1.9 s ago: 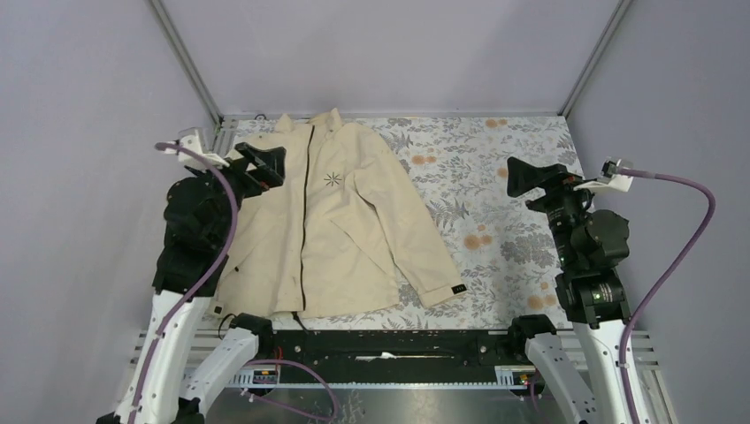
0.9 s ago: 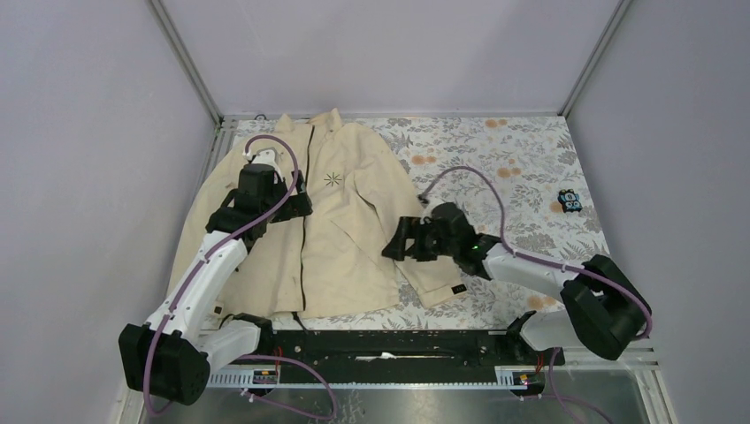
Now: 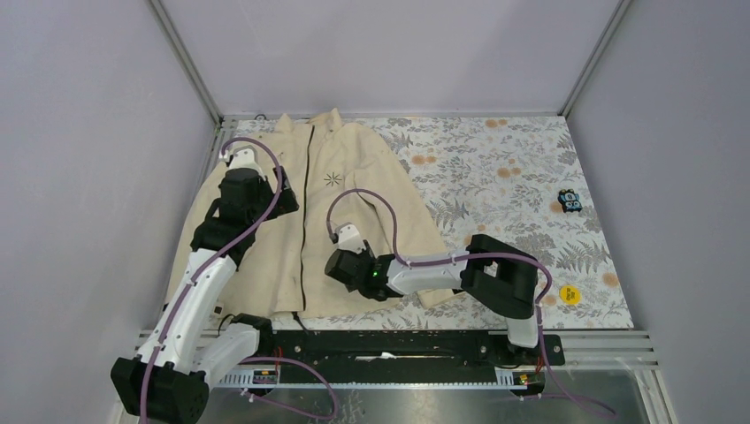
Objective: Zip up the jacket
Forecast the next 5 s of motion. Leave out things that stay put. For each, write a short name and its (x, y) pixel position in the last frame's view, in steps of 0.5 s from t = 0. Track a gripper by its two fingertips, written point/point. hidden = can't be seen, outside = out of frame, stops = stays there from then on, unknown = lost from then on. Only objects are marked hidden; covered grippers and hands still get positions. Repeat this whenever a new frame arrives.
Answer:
robot's left gripper: (257, 203)/(292, 193) (261, 205)/(296, 195) (286, 238)/(318, 227) (283, 262)/(313, 253) (278, 259)/(302, 252) (280, 254)/(296, 250) (277, 249)/(291, 245) (278, 249)/(291, 246) (282, 249)/(295, 246) (293, 248)/(310, 244) (306, 254)/(326, 245)
robot's right gripper: (352, 274)/(367, 266) (377, 254)/(385, 253) (351, 264)/(373, 254) (328, 284)/(351, 269) (345, 273)/(369, 262) (336, 271)/(364, 256) (316, 271)/(344, 256) (328, 265)/(339, 260) (332, 255)/(332, 255) (343, 252)/(343, 252) (336, 254)/(336, 254)

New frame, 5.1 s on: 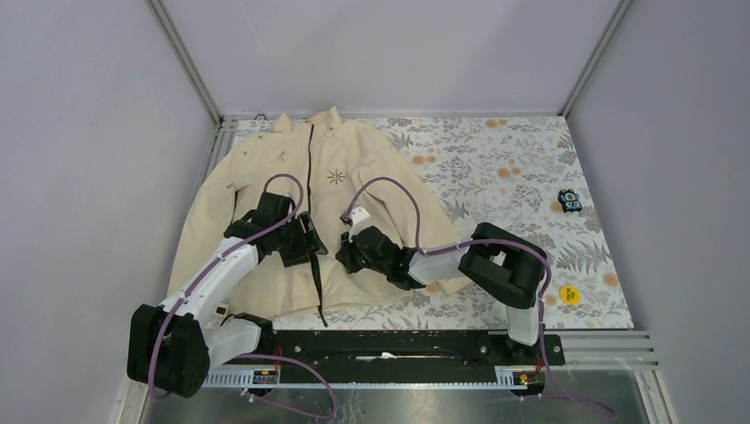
robot's left gripper: (308, 258)/(325, 250) (322, 258)/(328, 254) (334, 251)/(335, 250) (337, 243)/(339, 242) (341, 239)/(342, 238) (329, 241)/(343, 231) (324, 259)/(342, 246) (339, 265)/(357, 252) (342, 264)/(353, 256) (344, 261)/(351, 256) (349, 257)/(355, 254)
robot's right gripper: (337, 255)/(337, 255) (339, 255)/(339, 255) (329, 271)/(348, 258) (328, 269)/(349, 256) (333, 260)/(348, 253) (340, 257)/(340, 257) (342, 256)/(342, 256) (341, 254)/(341, 254) (341, 255)/(344, 254) (351, 254)/(365, 254) (355, 277)/(374, 268)

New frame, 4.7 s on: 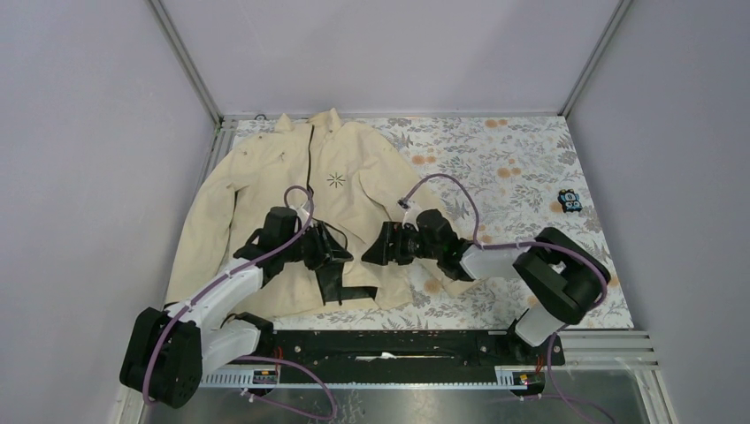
robot's left gripper: (346, 260)/(352, 256) (352, 259)/(357, 255) (357, 262)/(358, 261) (359, 260)/(360, 259) (361, 257)/(361, 257) (359, 257)/(359, 256) (359, 257)/(359, 257) (355, 261)/(362, 256) (359, 263)/(359, 263) (357, 266)/(358, 265) (352, 264)/(353, 264)
robot's right gripper: (362, 258)/(379, 257) (354, 278)/(374, 265) (352, 272)/(364, 264) (349, 274)/(361, 267) (351, 275)/(364, 268) (362, 274)/(373, 267) (356, 274)/(363, 269) (354, 272)/(354, 272) (353, 276)/(358, 272) (353, 287)/(368, 265) (355, 313)/(364, 278)

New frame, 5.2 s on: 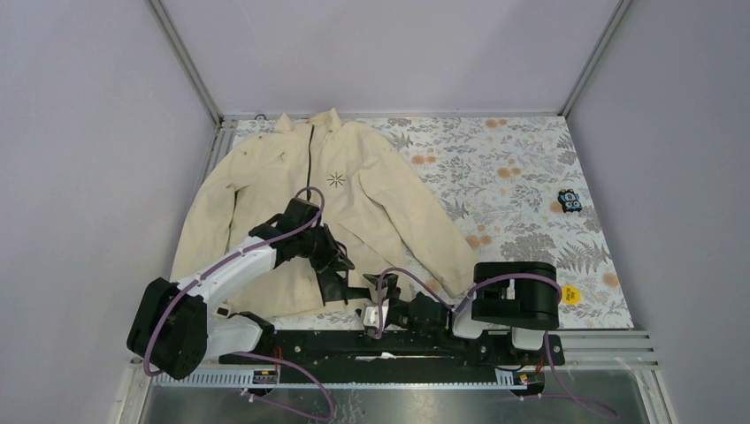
robot's left gripper: (352, 266)/(353, 265) (352, 266)/(353, 265) (353, 265)/(353, 265) (352, 262)/(353, 261) (351, 259)/(352, 259) (351, 260)/(351, 260) (351, 260)/(351, 260) (347, 261)/(350, 258) (312, 263)/(340, 246) (299, 271)/(329, 262) (296, 284)/(320, 279)
robot's right gripper: (356, 308)/(362, 275) (349, 297)/(353, 275) (346, 290)/(350, 276) (350, 290)/(368, 264) (349, 268)/(365, 263) (347, 276)/(358, 272) (346, 273)/(350, 271) (348, 270)/(348, 270) (345, 273)/(345, 273) (358, 268)/(358, 268) (363, 272)/(363, 272)

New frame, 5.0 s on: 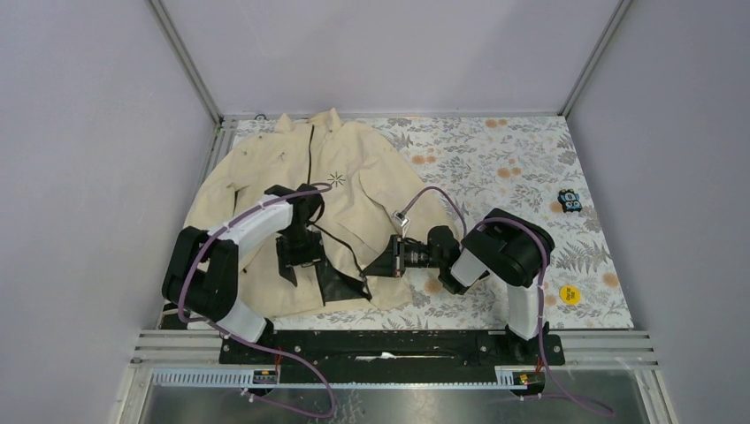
robot's left gripper: (296, 284)/(319, 279) (294, 289)/(315, 283) (305, 284)/(311, 283) (314, 277)/(315, 276) (317, 280)/(329, 271) (326, 285)/(337, 276) (336, 270)/(337, 270) (340, 256)/(340, 256) stops

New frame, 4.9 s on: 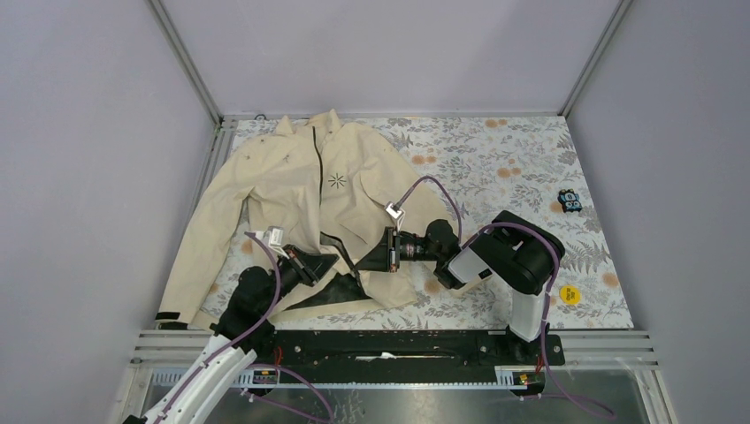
robot's left gripper: (336, 254)/(336, 254) (334, 253)/(334, 253) (335, 254)/(335, 254) (335, 253)/(335, 253) (335, 253)/(335, 253) (335, 251)/(335, 251) (326, 258)/(336, 254) (330, 263)/(335, 258) (338, 263)/(338, 263) (340, 270)/(340, 270) (340, 276)/(341, 275)
robot's right gripper: (355, 266)/(355, 266) (355, 264)/(355, 264) (355, 264)/(355, 264) (350, 262)/(350, 262) (350, 258)/(350, 258) (343, 253)/(343, 253) (343, 253)/(343, 253) (343, 253)/(343, 253) (341, 256)/(341, 256) (340, 258)/(340, 258) (342, 262)/(342, 262)

